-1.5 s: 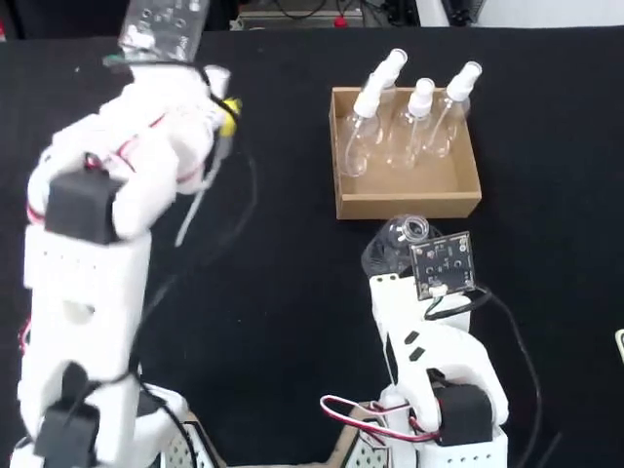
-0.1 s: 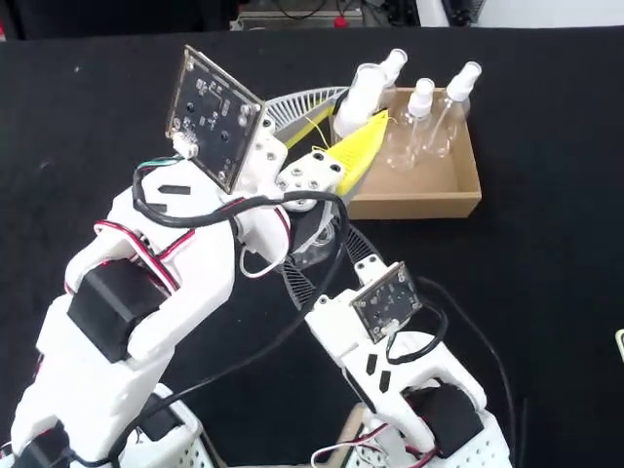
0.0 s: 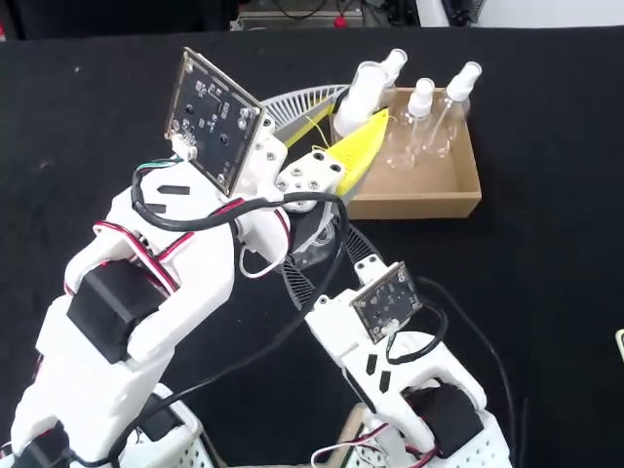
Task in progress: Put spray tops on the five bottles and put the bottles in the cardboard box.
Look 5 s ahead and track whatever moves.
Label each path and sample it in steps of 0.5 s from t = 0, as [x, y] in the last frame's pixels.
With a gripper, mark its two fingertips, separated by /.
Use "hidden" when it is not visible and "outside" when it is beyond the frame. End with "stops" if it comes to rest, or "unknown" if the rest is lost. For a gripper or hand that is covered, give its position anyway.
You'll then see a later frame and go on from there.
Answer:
white spray top with tube: [354, 115] [337, 137] [321, 159] [300, 173] [320, 212] [321, 228] [402, 205] [437, 170] [457, 133] [464, 116] [457, 128]
clear plastic bottle: [310, 252] [310, 252] [310, 252] [310, 252] [310, 253] [310, 261] [380, 238] [414, 203] [434, 167] [443, 150] [440, 163]
left gripper: [349, 86]/[389, 108] [331, 111]/[368, 131] [314, 136]/[347, 154] [290, 150]/[324, 167] [285, 159]/[328, 178] [263, 151]/[305, 166] [178, 179]/[218, 180] [161, 197]/[200, 195] [165, 210]/[202, 208] [167, 217]/[203, 216] [167, 217]/[203, 216]
right gripper: [281, 250]/[329, 215] [281, 250]/[329, 215] [281, 250]/[329, 215] [280, 250]/[328, 215] [281, 250]/[329, 215] [285, 259]/[334, 224] [357, 230]/[417, 207] [392, 193]/[448, 181] [413, 157]/[462, 154] [423, 141]/[466, 143] [417, 151]/[462, 153]

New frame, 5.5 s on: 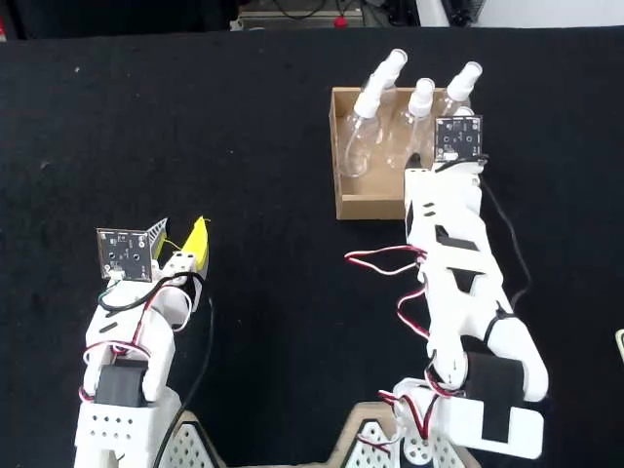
white spray top with tube: [455, 131] [455, 131] [457, 131] [465, 143] stops
left gripper: [167, 217]/[203, 216] [167, 217]/[203, 216] [167, 217]/[203, 216] [167, 217]/[203, 216] [167, 217]/[203, 216] [167, 217]/[203, 216] [167, 217]/[200, 216] [167, 217]/[185, 217] [167, 217]/[177, 218] [127, 255]/[134, 255] [102, 282]/[108, 281]
right gripper: [415, 153]/[460, 153] [415, 153]/[460, 153] [418, 153]/[468, 153] [424, 152]/[486, 155] [423, 155]/[500, 157] [426, 160]/[508, 162] [427, 179]/[512, 179] [426, 213]/[510, 204] [412, 263]/[473, 255] [411, 286]/[445, 281] [413, 289]/[435, 286]

